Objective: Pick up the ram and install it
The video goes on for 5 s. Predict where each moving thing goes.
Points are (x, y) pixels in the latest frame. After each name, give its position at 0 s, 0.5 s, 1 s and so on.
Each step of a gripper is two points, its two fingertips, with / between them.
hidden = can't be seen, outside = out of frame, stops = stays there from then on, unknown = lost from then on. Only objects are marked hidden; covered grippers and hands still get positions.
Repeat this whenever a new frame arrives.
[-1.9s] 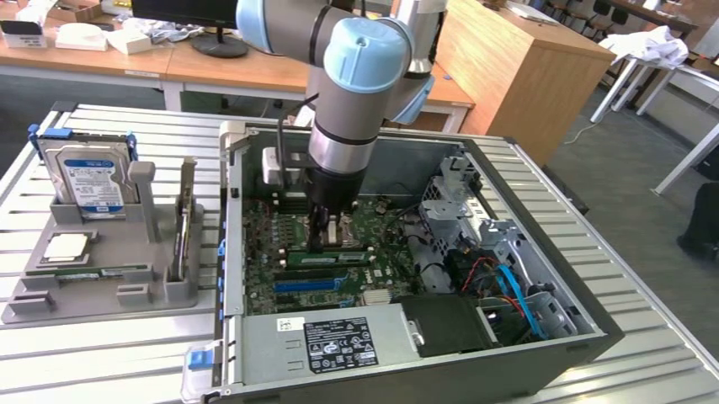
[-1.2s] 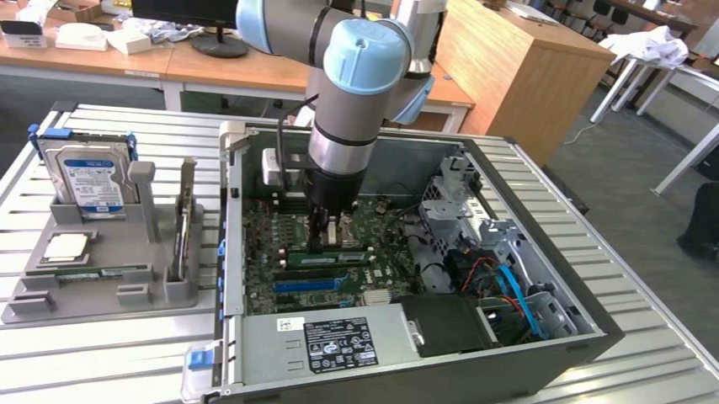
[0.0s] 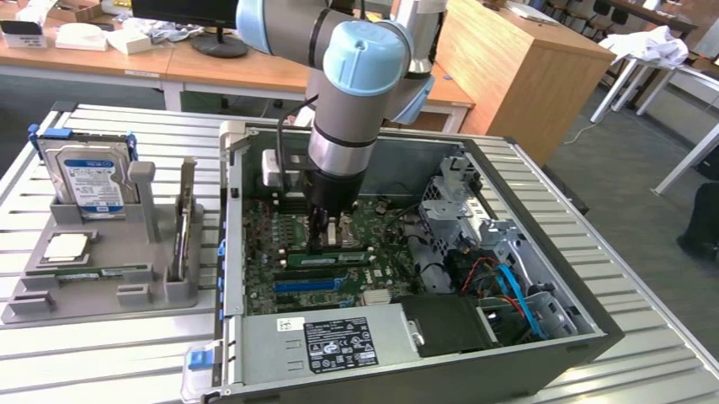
black robot gripper: (315, 255)/(315, 251) (315, 255)/(315, 251) (315, 255)/(315, 251) (315, 255)/(315, 251) (316, 250)/(316, 247) (317, 246)/(317, 242) (318, 241)/(318, 238) (319, 235)/(319, 232) (320, 228)/(320, 225) (322, 222)/(322, 218) (325, 214)/(325, 211)

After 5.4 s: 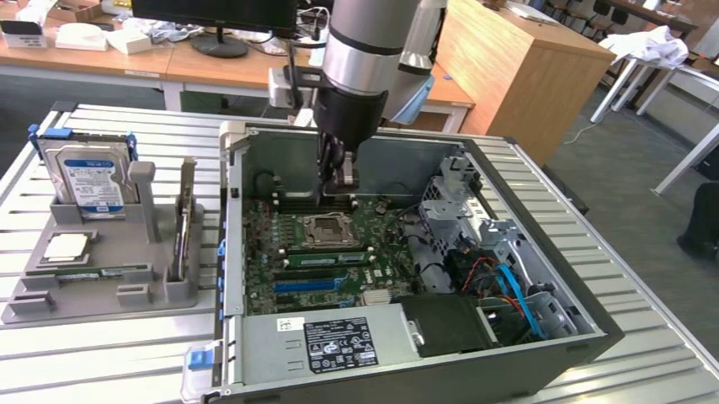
black robot gripper: (326, 208)/(326, 204) (327, 201)/(327, 198) (328, 198)/(328, 194) (329, 198)/(329, 194) (335, 198)/(335, 194) (343, 198)/(343, 194) (351, 198)/(351, 194) (359, 198)/(359, 194) stops

